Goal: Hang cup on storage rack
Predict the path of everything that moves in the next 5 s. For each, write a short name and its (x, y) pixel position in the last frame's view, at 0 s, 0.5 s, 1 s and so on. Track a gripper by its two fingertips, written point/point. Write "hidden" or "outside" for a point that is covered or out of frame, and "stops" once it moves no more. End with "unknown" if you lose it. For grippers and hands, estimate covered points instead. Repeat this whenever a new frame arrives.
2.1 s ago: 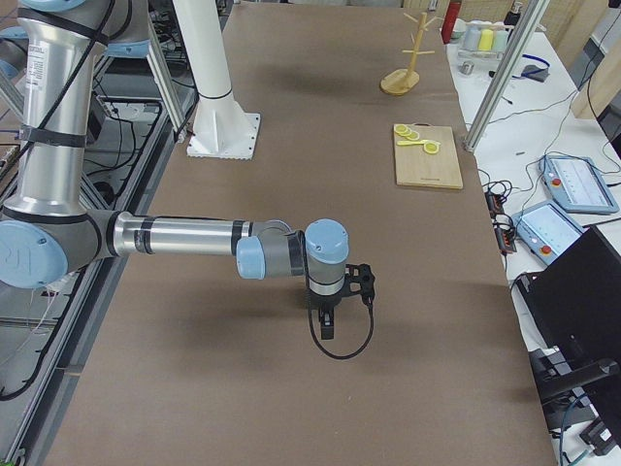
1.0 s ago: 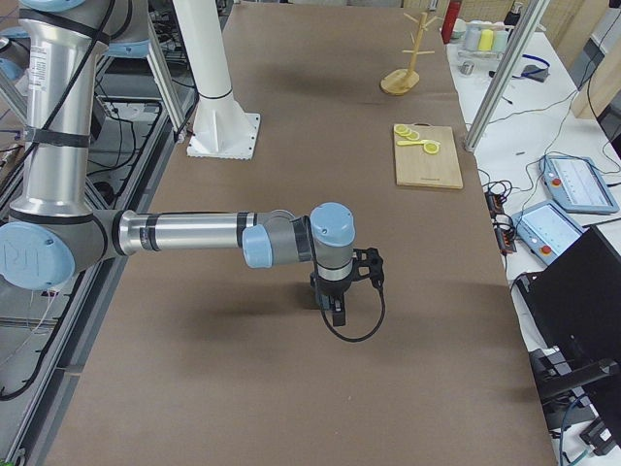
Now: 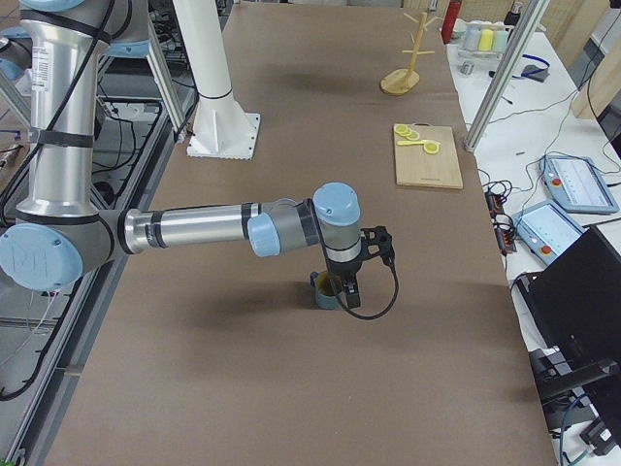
dark teal mug: (326, 291) (326, 291) (326, 291) (326, 291) (326, 291) (326, 291) (330, 289) (345, 271) (361, 234) (366, 185) (360, 168)
robot's right gripper: (345, 273)/(353, 305) (331, 287)/(338, 319) (322, 281)/(333, 310) (328, 286)/(338, 314) (333, 287)/(341, 315) (332, 291)/(338, 313) (338, 296)/(339, 298) (350, 280)/(351, 281) (369, 239)/(369, 240) (369, 186)/(369, 187) (360, 159)/(359, 160)

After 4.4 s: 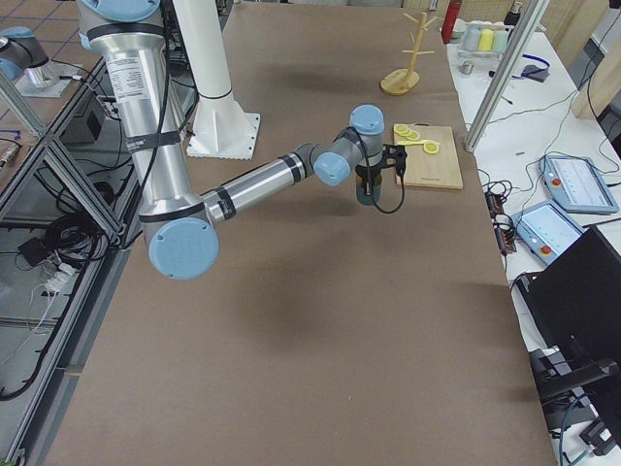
dark teal mug: (368, 188) (361, 172) (354, 155) (345, 136) (338, 124) stops
robot's left gripper: outside outside outside/(360, 0) outside outside outside outside outside/(364, 8) (370, 16)/(358, 22) (369, 32)/(356, 38) (364, 54)/(351, 60)
robot's right gripper: (369, 196)/(369, 197) (363, 163)/(362, 164) (346, 149)/(345, 149) (332, 131)/(332, 132) (333, 120)/(333, 121) (336, 117)/(330, 121) (346, 112)/(332, 124) (362, 137)/(352, 152) (376, 168)/(372, 186) (384, 202)/(386, 224) (380, 250)/(386, 278)

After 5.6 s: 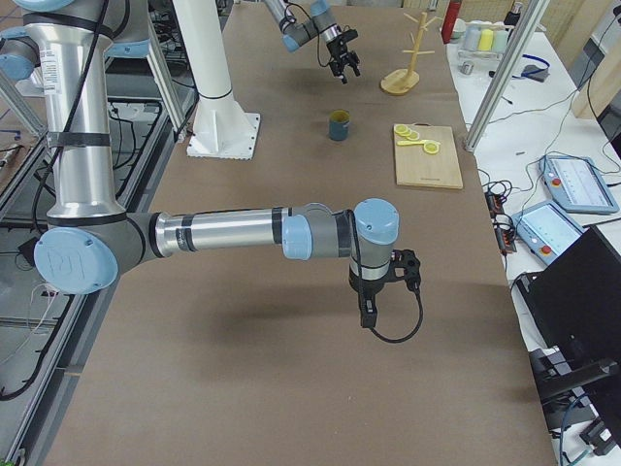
dark teal mug: (339, 125) (339, 125) (339, 125) (339, 125) (339, 125) (339, 125) (340, 122) (342, 119) (346, 115) (360, 104) (377, 90)
robot's left gripper: (358, 85)/(347, 92) (357, 103)/(346, 110) (351, 113)/(339, 120) (349, 117)/(340, 122) (349, 120)/(341, 124) (349, 123)/(343, 126) (347, 125)/(345, 125) (346, 124)/(346, 124) (348, 122)/(348, 122) (353, 120)/(353, 120) (370, 106)/(371, 106)
robot's right gripper: (360, 291)/(365, 325) (359, 293)/(363, 326) (359, 293)/(363, 327) (358, 293)/(363, 327) (358, 294)/(362, 328) (358, 294)/(362, 328) (358, 294)/(362, 327) (358, 294)/(362, 327) (356, 295)/(360, 329) (354, 297)/(357, 331) (351, 298)/(354, 332)

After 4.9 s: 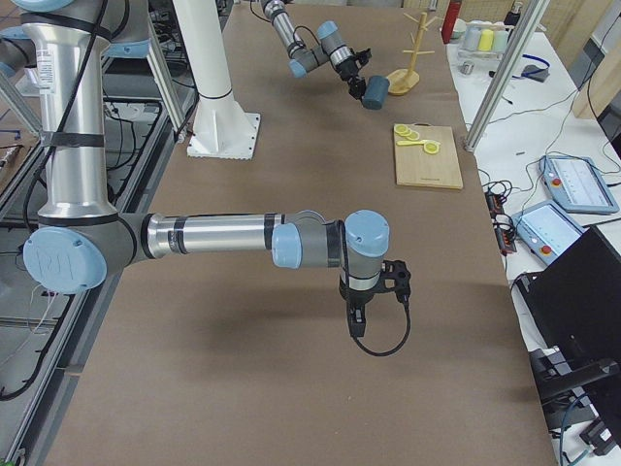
dark teal mug: (375, 92) (396, 70) (407, 57) (418, 44) (422, 38) (423, 35) (424, 32) (425, 31) (426, 32) (425, 34) (424, 37)
robot's left gripper: (368, 108)/(369, 107) (385, 91)/(386, 90) (399, 77)/(399, 76) (409, 65)/(410, 64) (413, 57)/(414, 57) (413, 54)/(414, 53) (414, 53)/(415, 52) (416, 51)/(417, 51) (413, 51)/(414, 51) stops

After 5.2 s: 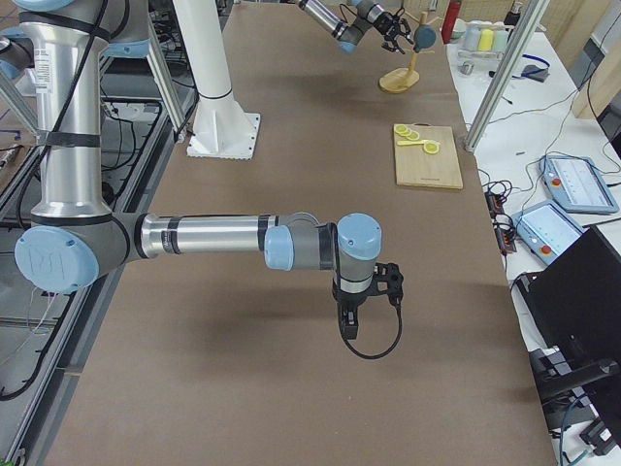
robot's left gripper: (406, 57)/(411, 51) (399, 61)/(413, 44) (396, 57)/(410, 39) (393, 50)/(402, 32) (389, 48)/(388, 35) (390, 49)/(382, 46) (388, 48)/(379, 52) (389, 31)/(379, 39) (391, 7)/(382, 15) outside/(380, 9) outside/(370, 7)

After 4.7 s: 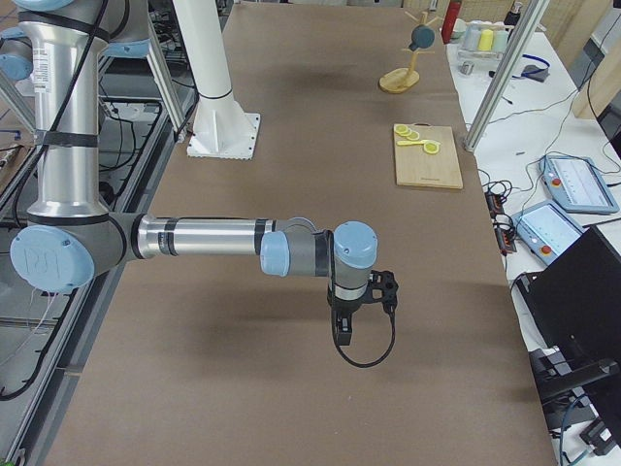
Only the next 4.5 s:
robot's left gripper: outside/(377, 9) outside/(365, 6) outside/(354, 6) outside/(352, 7) (350, 4)/(349, 10) stops
robot's right gripper: (340, 306)/(341, 340) (340, 306)/(341, 340) (337, 309)/(338, 344) (334, 315)/(333, 349) (332, 317)/(331, 351) (331, 315)/(331, 350) (331, 315)/(330, 349) stops

